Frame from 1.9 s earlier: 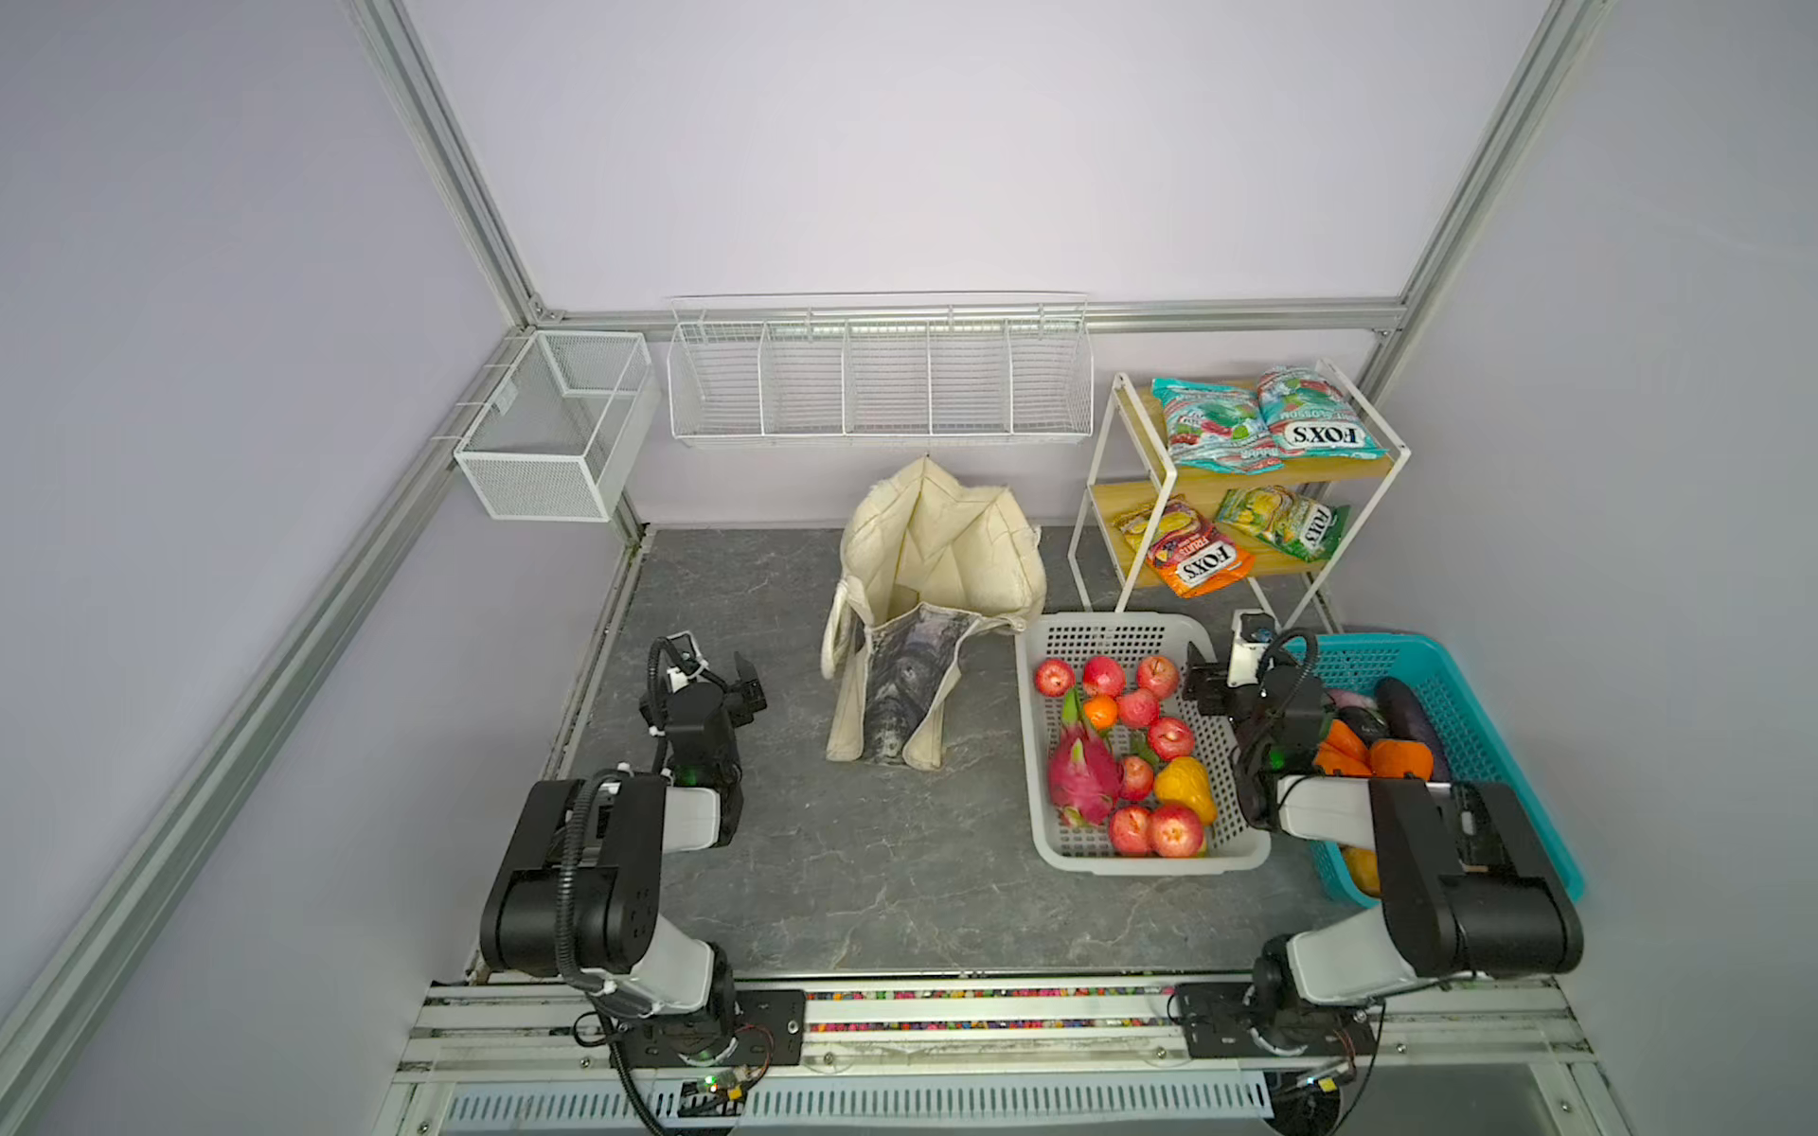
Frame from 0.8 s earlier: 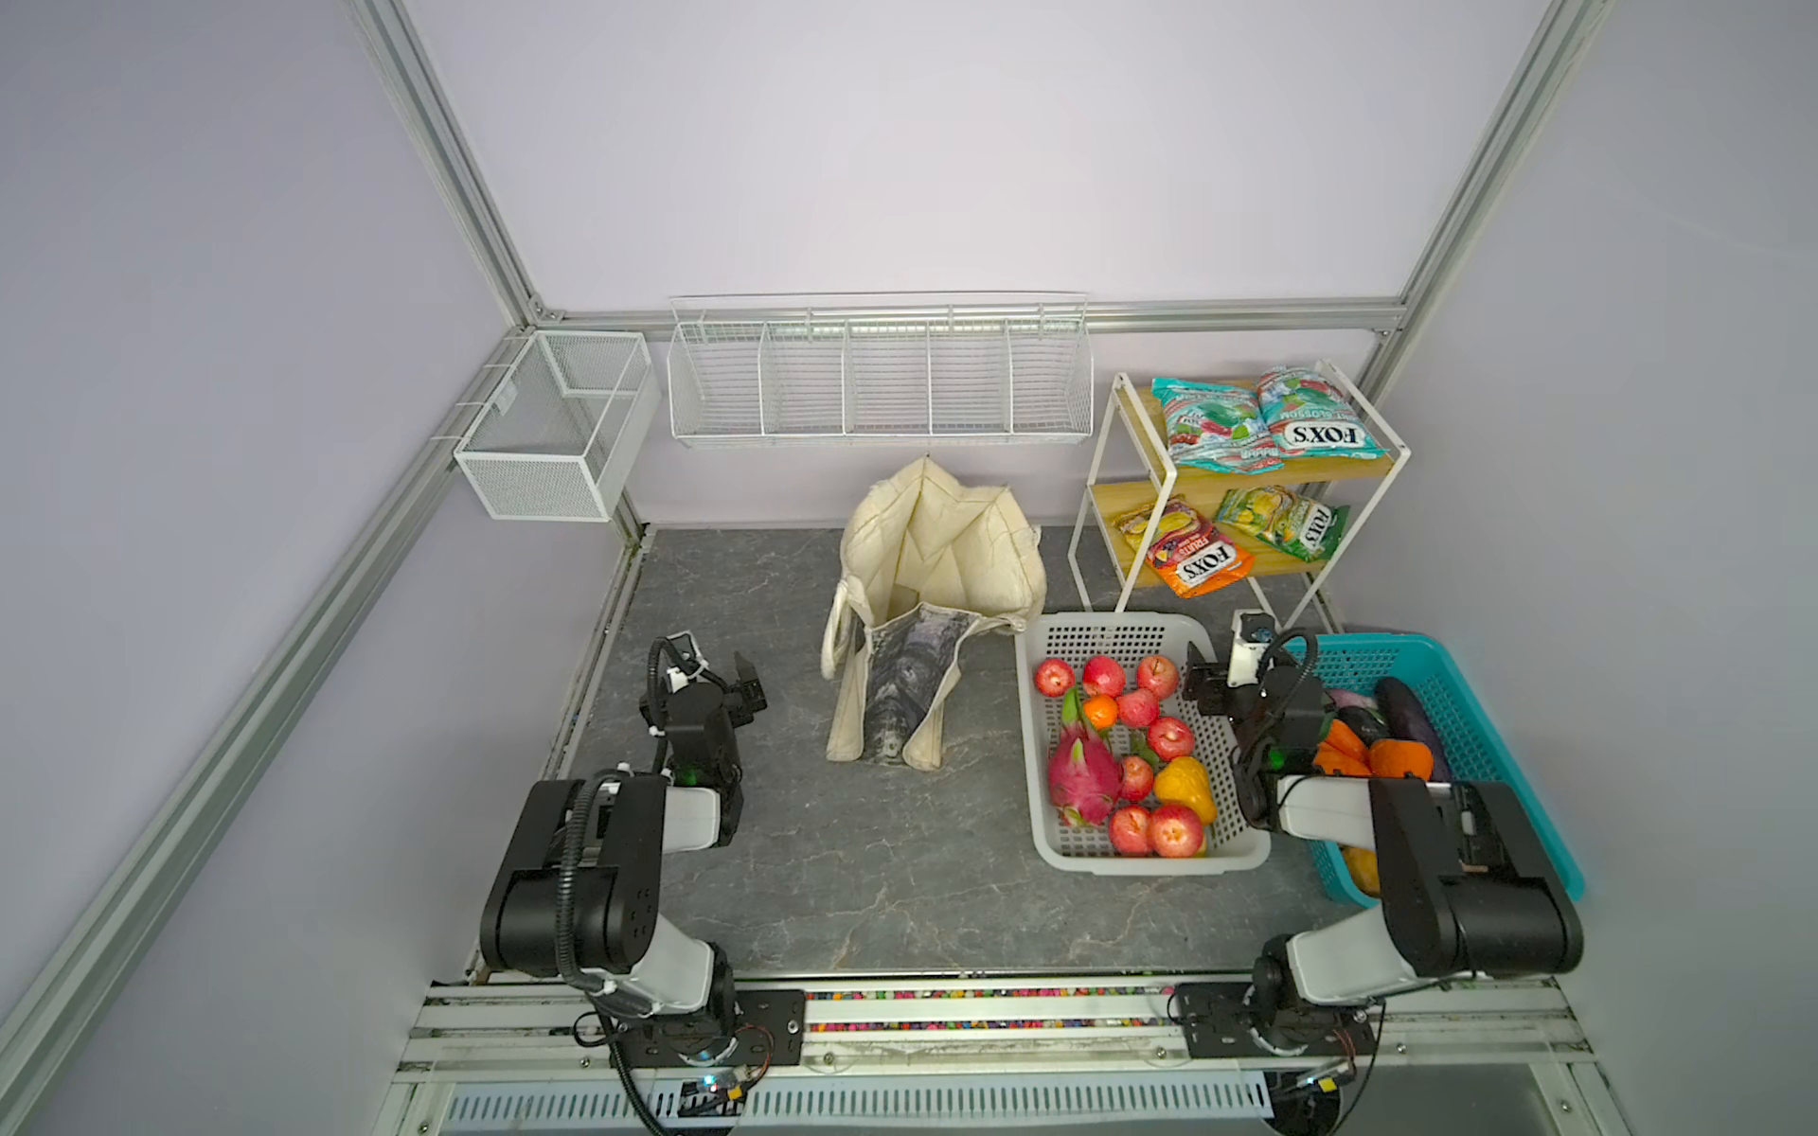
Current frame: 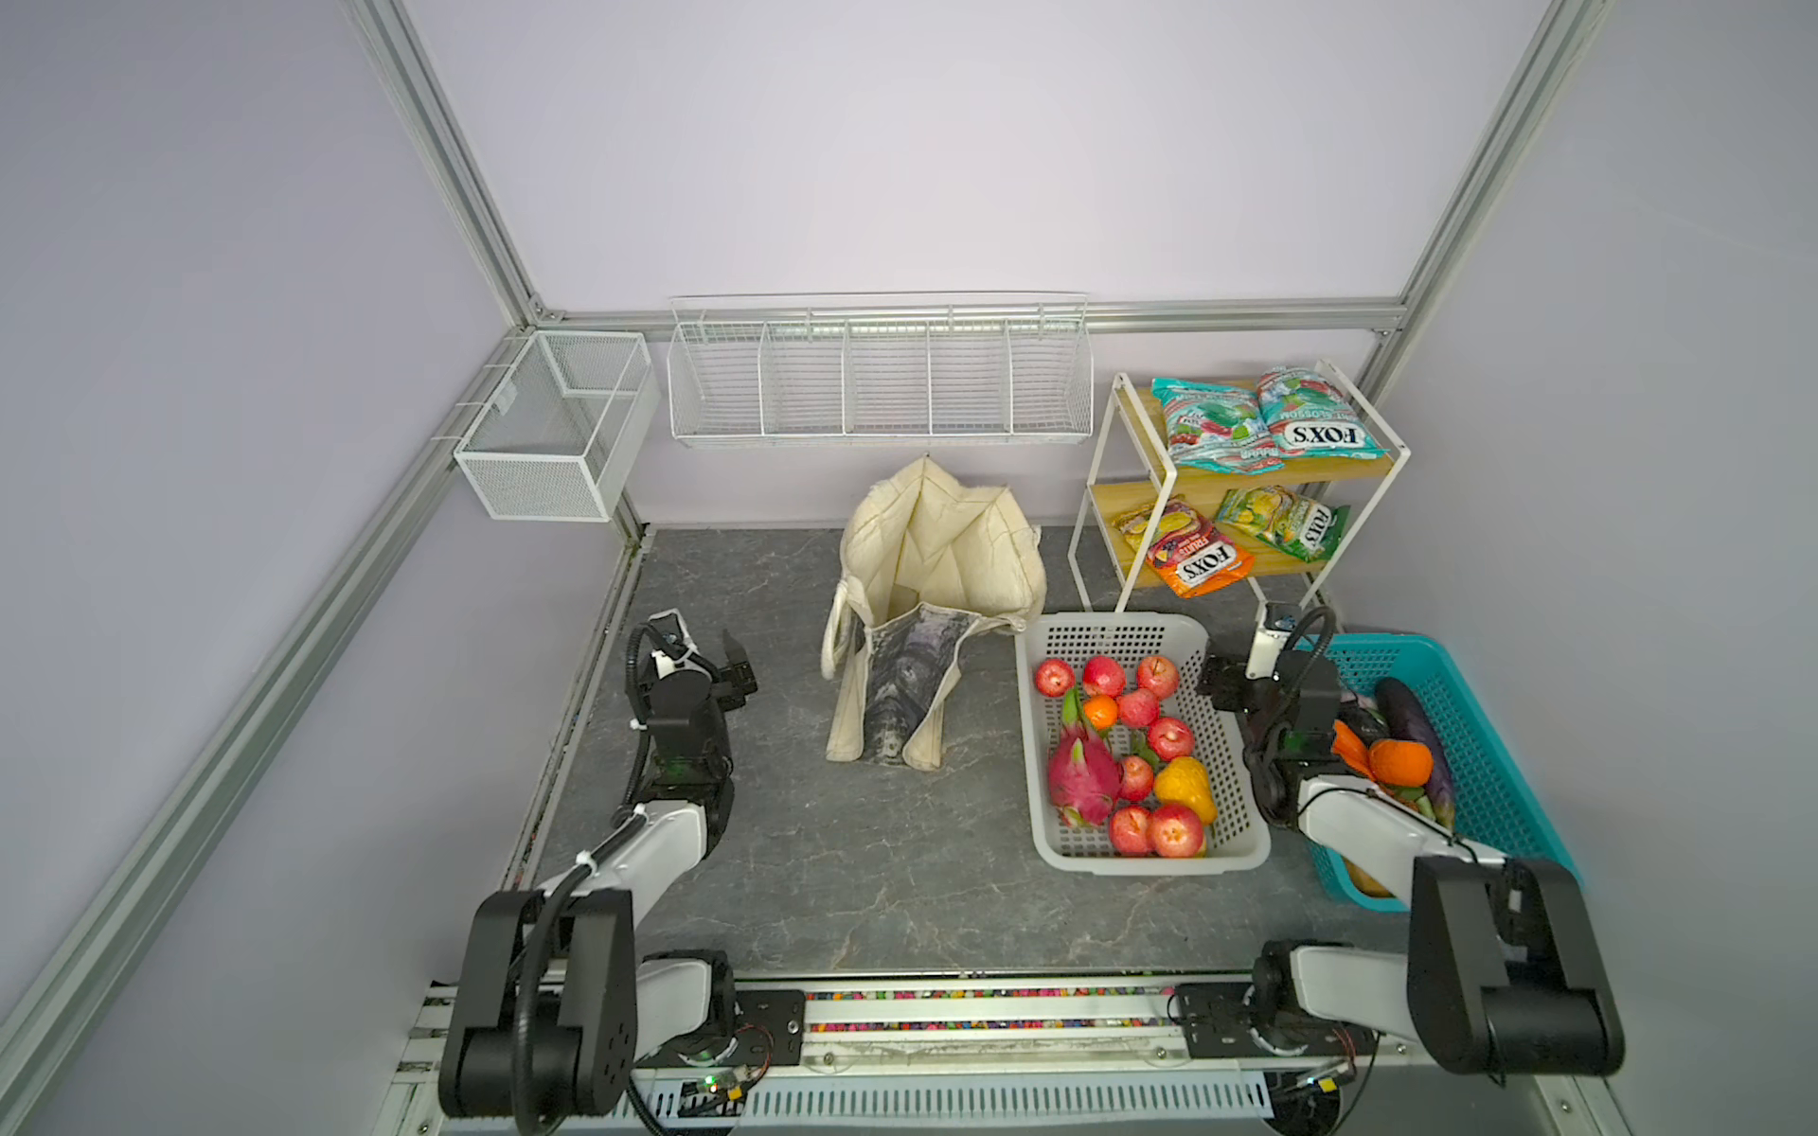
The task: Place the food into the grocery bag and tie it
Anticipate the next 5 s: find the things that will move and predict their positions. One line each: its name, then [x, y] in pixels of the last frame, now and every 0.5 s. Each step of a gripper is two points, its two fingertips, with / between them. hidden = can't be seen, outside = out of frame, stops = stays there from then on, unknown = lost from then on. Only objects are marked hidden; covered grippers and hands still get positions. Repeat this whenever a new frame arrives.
cream canvas tote bag: [926, 602] [926, 602] [926, 602] [926, 602] [924, 603] [911, 607] [899, 610] [892, 636] [903, 725] [899, 727] [893, 711]
robot's left gripper: [655, 656]/[725, 636] [645, 644]/[699, 618] [721, 591]/[784, 565] [803, 524]/[866, 499] [838, 557]/[887, 538] [863, 564]/[874, 560] [844, 558]/[846, 557] [794, 613]/[796, 612] [791, 700]/[799, 696] [783, 717]/[819, 694] [760, 704]/[762, 703]
robot's right gripper: [1209, 643]/[1274, 649] [1199, 607]/[1265, 631] [1093, 588]/[1148, 619] [1034, 583]/[1081, 625] [1012, 575]/[1056, 619] [999, 584]/[1036, 622] [974, 564]/[975, 565] [981, 611]/[984, 612] [994, 697]/[1000, 697] [976, 705]/[1013, 707] [1015, 681]/[1018, 681]

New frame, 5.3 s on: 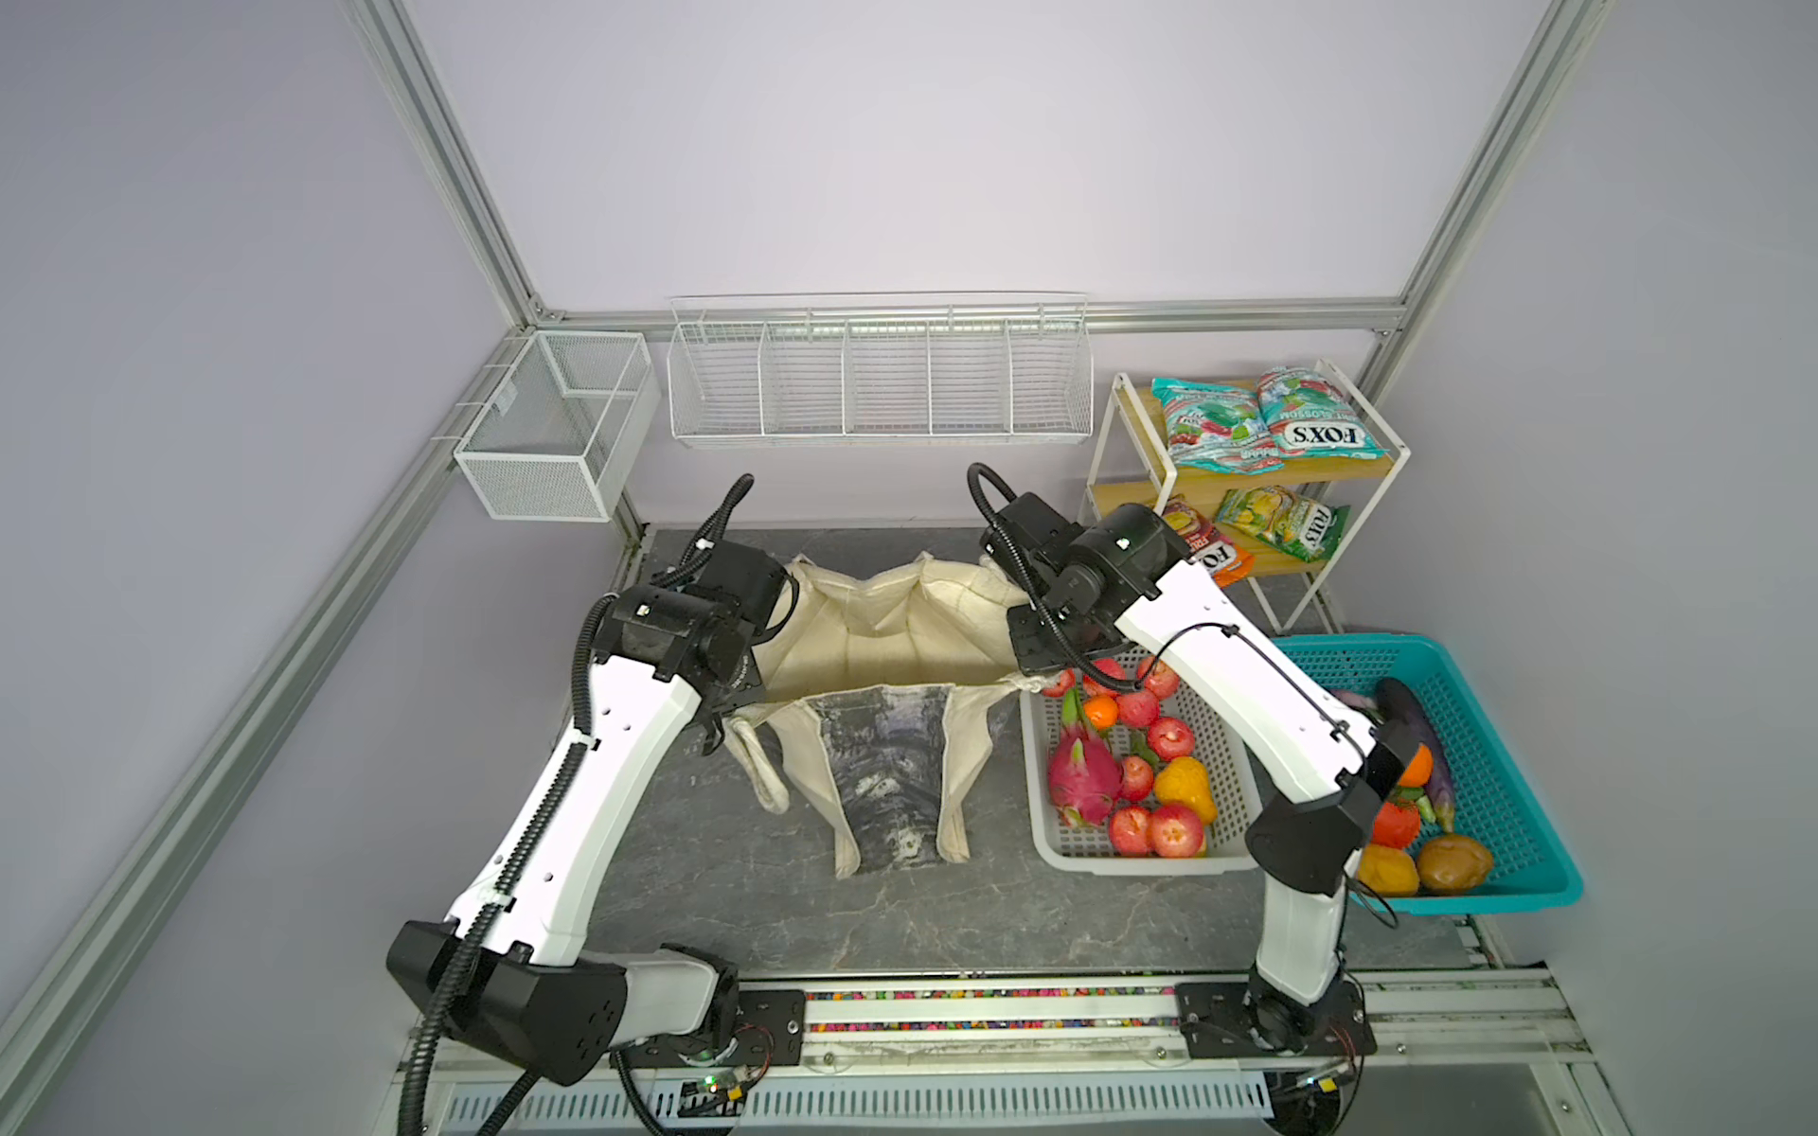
cream canvas tote bag: [889, 701] [891, 725] [900, 738] [915, 738] [913, 734] [896, 726] [886, 724] stops
robot's left gripper: [697, 700]/[699, 700] [734, 712]/[762, 701] [722, 730]/[775, 709] [732, 734]/[793, 713] [788, 740]/[789, 739] [738, 711]/[740, 710] stops
robot's right gripper: [1051, 653]/[1053, 652] [1011, 709]/[1015, 708] [1004, 705]/[1009, 705] [1039, 701]/[1043, 700] [1025, 702]/[1028, 701] [1024, 685]/[1027, 685] [995, 682]/[1018, 679] [982, 635]/[1038, 627] [1061, 618]/[1128, 619] [1077, 732]/[1144, 739] [1059, 736]/[1124, 742]

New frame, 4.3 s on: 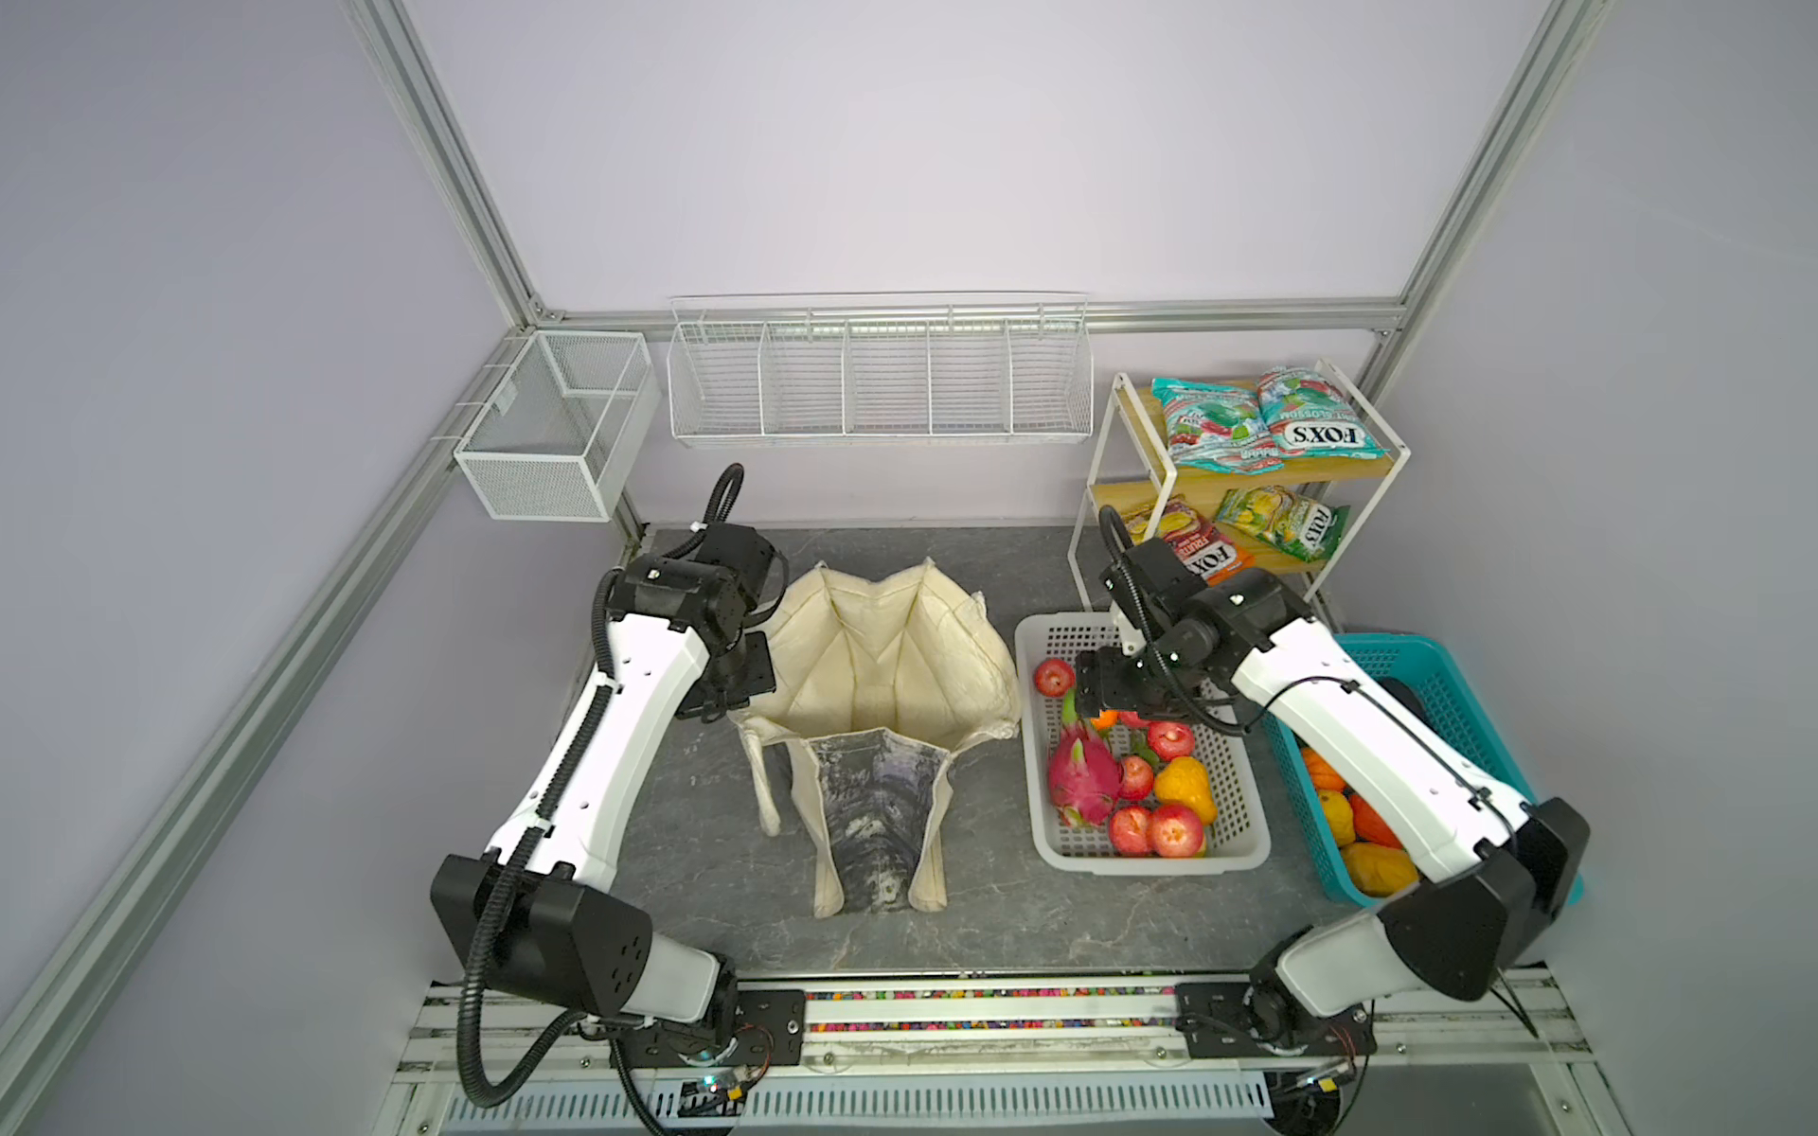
robot's right gripper: [1079, 705]/[1148, 710] [1067, 737]/[1132, 745] [1055, 741]/[1117, 746] [1052, 749]/[1116, 751] [1047, 754]/[1109, 757] [1049, 758]/[1109, 761] [1053, 768]/[1107, 771] stops

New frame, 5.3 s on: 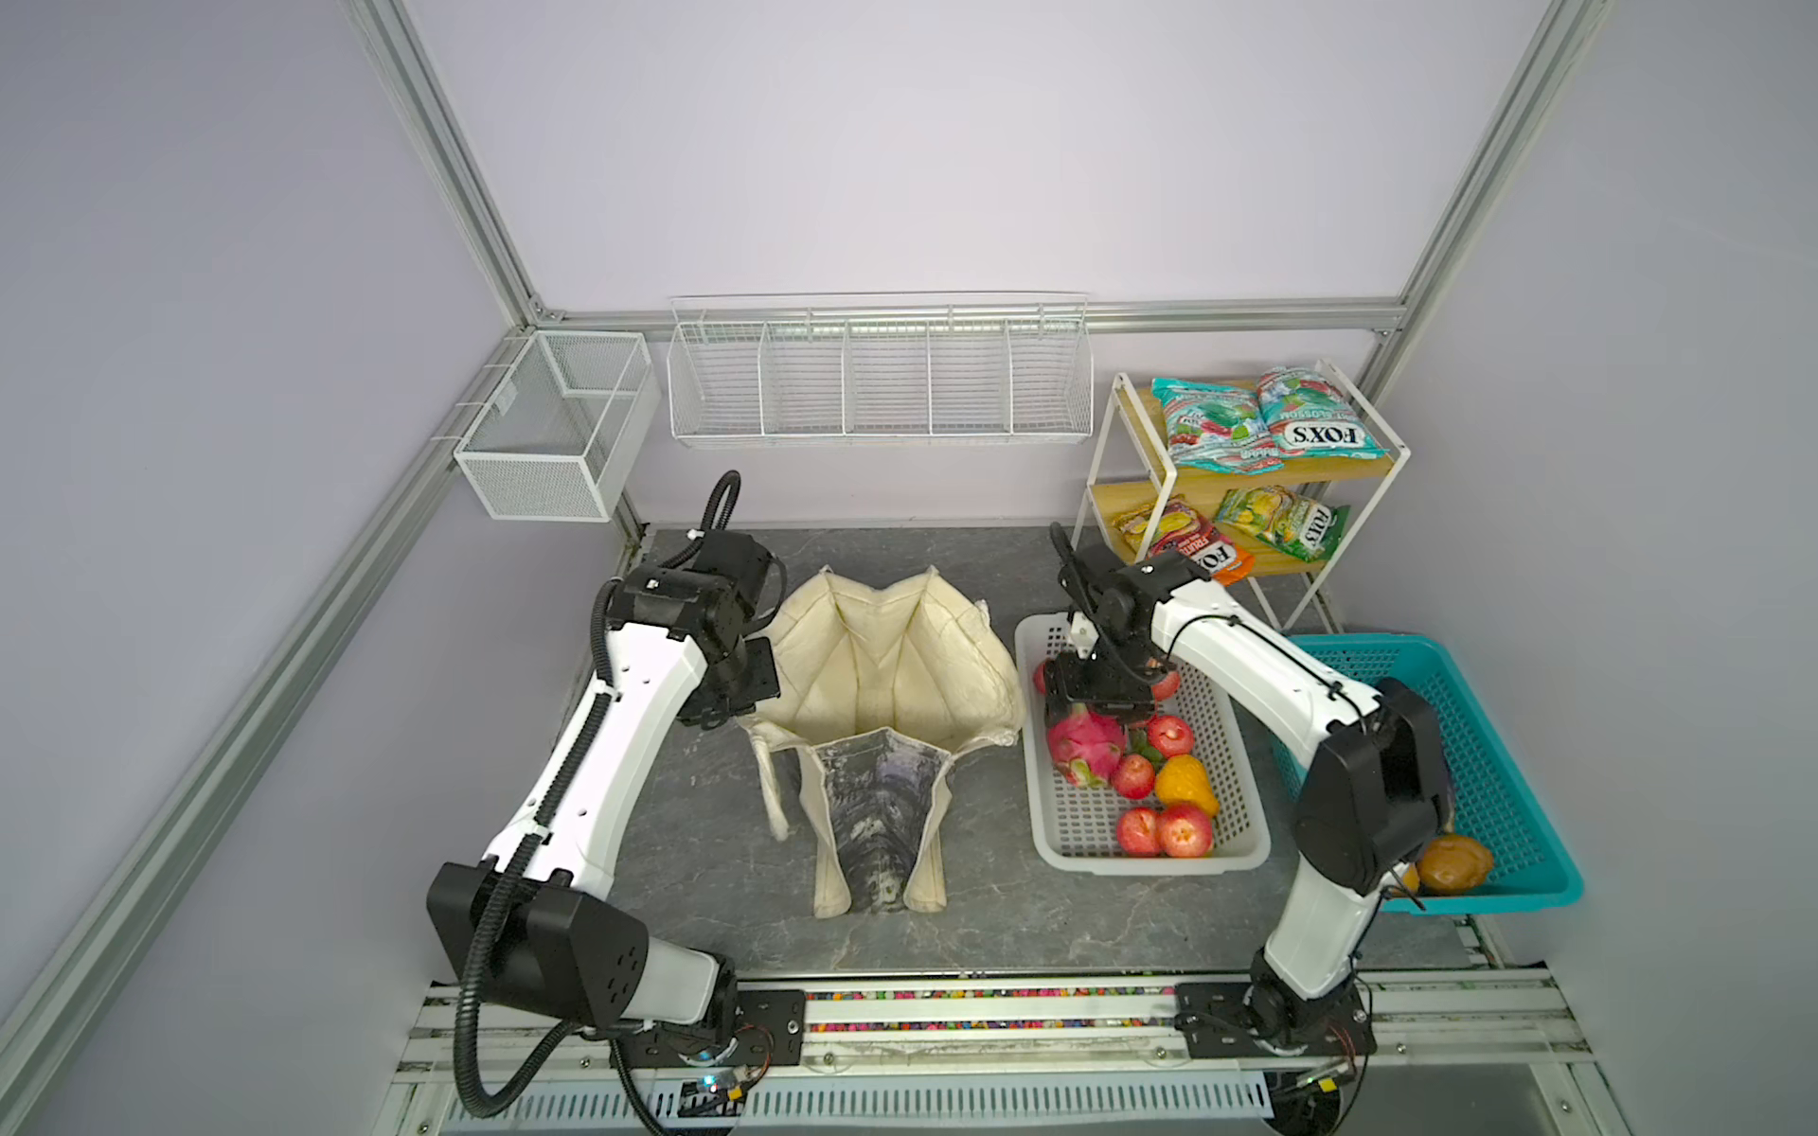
pink dragon fruit: [1085, 736] [1036, 595] [946, 616] [896, 646] [891, 681] [884, 696] [880, 697] [876, 698] [891, 684] [898, 683] [866, 727]
robot's right gripper: [1051, 723]/[1105, 724] [1001, 584]/[1049, 576] [890, 619]/[922, 592] [879, 655]/[906, 629] [879, 699]/[903, 669] [877, 720]/[906, 693] [874, 753]/[905, 722] [871, 749]/[909, 711] [859, 651]/[903, 608] [877, 682]/[924, 638] [871, 706]/[915, 666]

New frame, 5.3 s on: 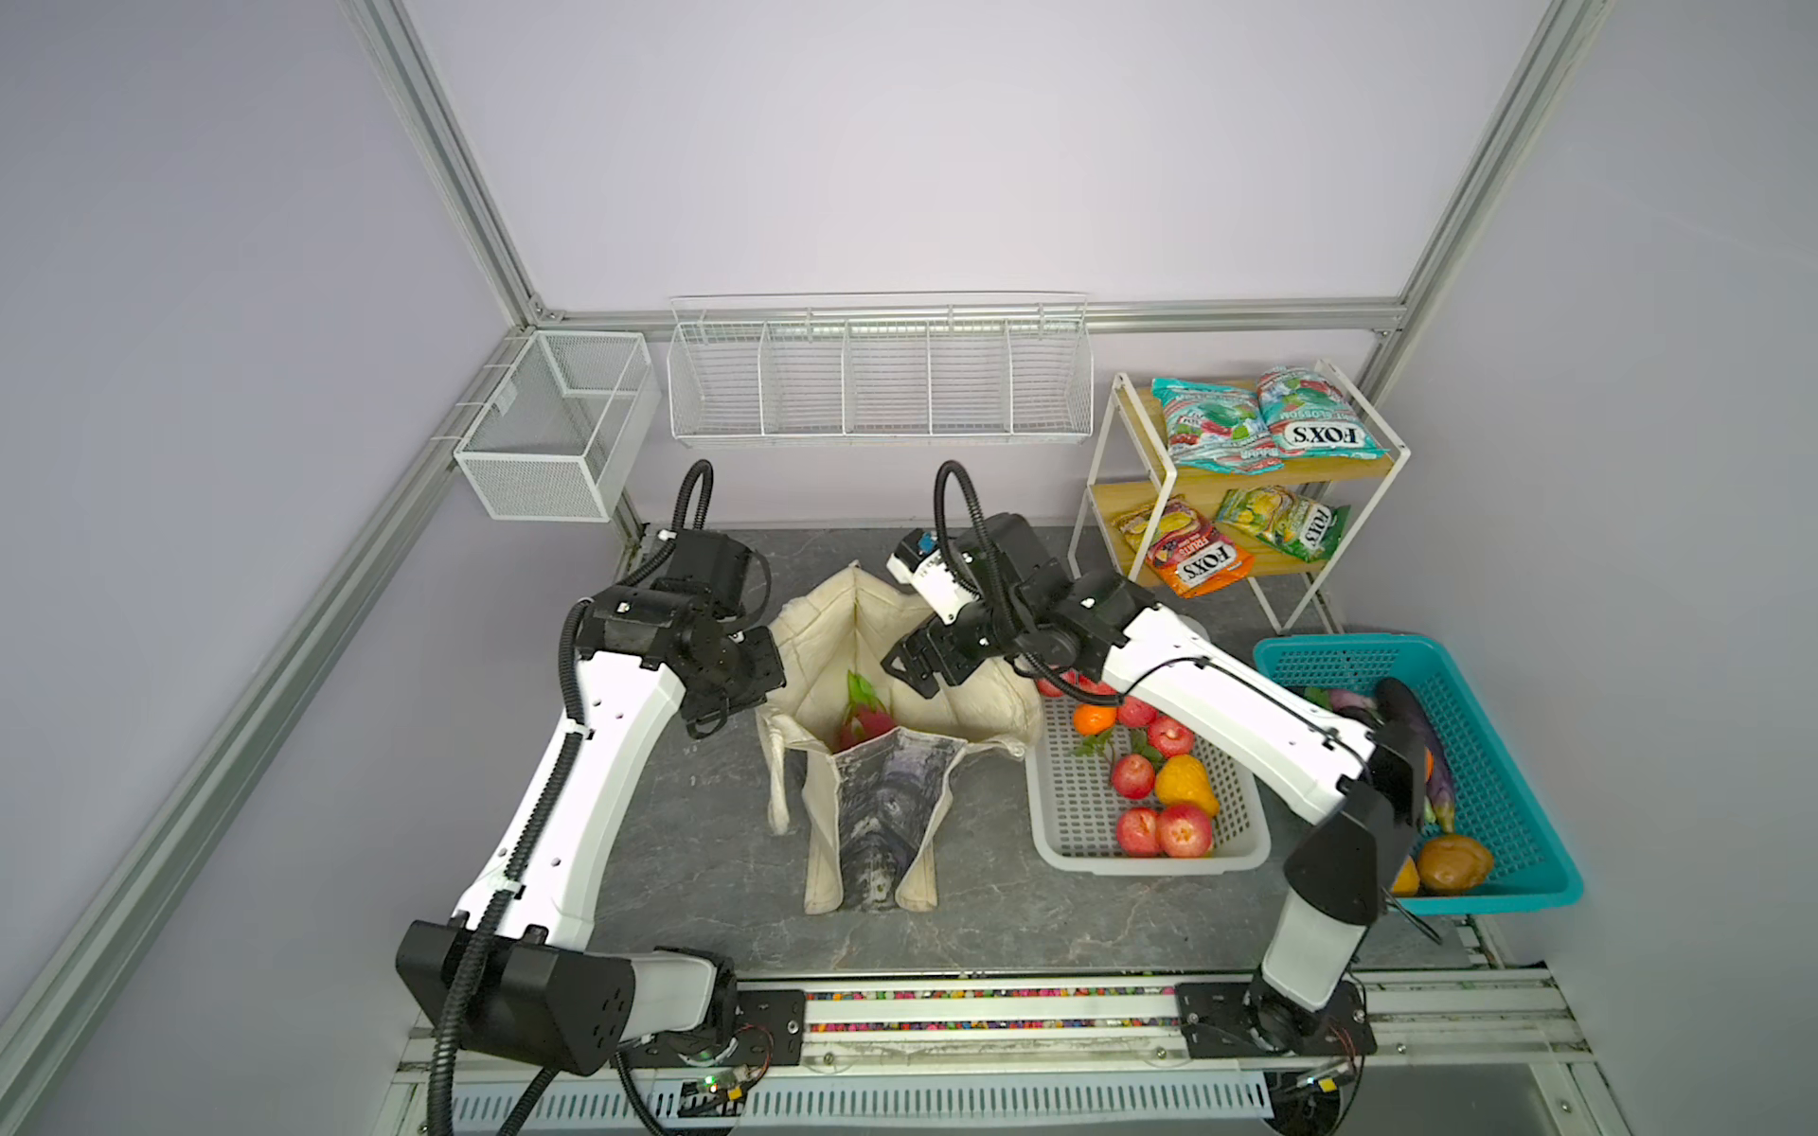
red apple: [1185, 832] [1185, 832] [1185, 832] [1185, 832] [1185, 832] [1186, 830] [1117, 771] [956, 657] [883, 707] [861, 716] hidden
robot's right gripper: [885, 665]/[933, 623] [1062, 609]/[1137, 605] [1151, 783]/[1234, 803] [1150, 797]/[1229, 821] [1148, 819]/[1220, 840] [1158, 822]/[1209, 836] [1140, 733]/[1188, 743] [923, 655]/[961, 648] [869, 713]/[902, 698] [842, 738]/[873, 721] [827, 744]/[856, 726]

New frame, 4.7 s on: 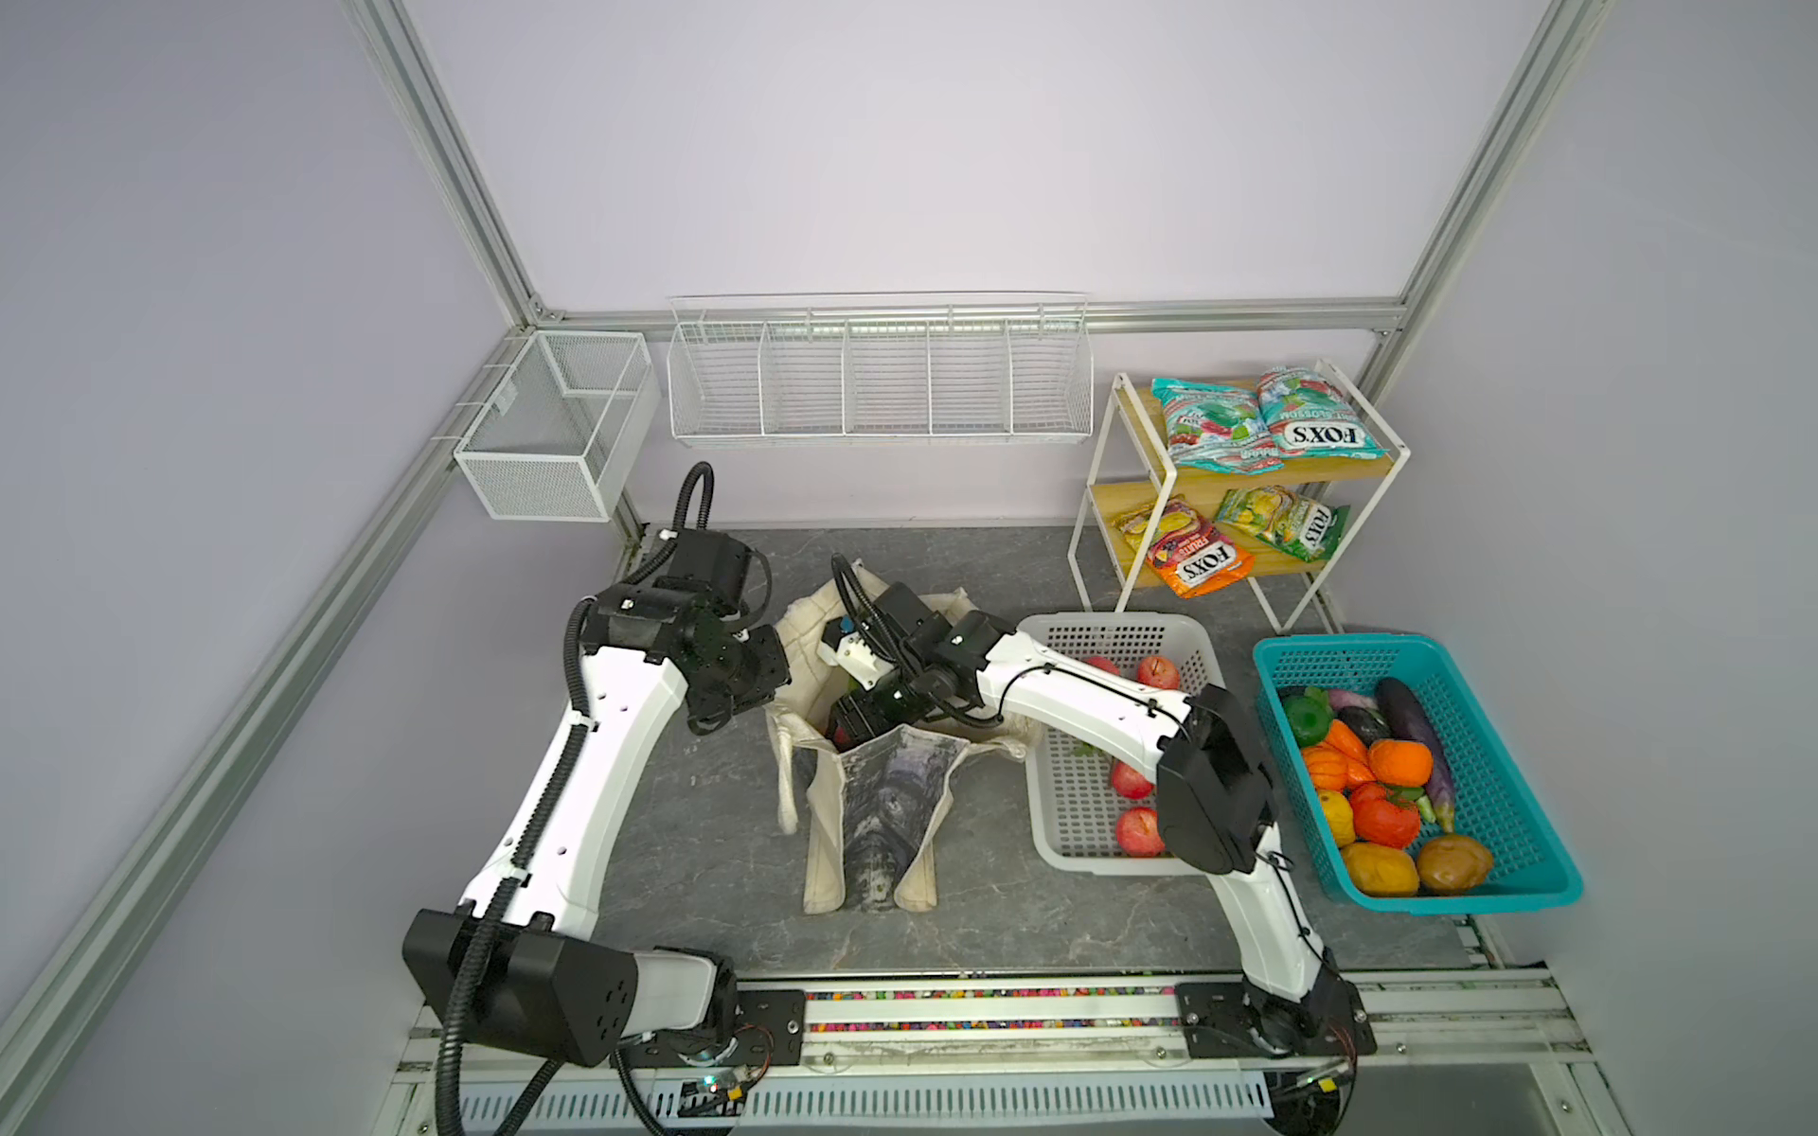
red apple: [852, 721] hidden [849, 682] stops
robot's right gripper: [830, 744]/[859, 727] [827, 742]/[860, 721] [837, 745]/[881, 714] [839, 691]/[886, 658] [897, 592]/[952, 571] [1047, 603]/[1116, 600] [1110, 711]/[1183, 715] [1114, 755]/[1188, 760] [1141, 780]/[1217, 776] [1147, 795]/[1221, 780] [1149, 803]/[1214, 786]

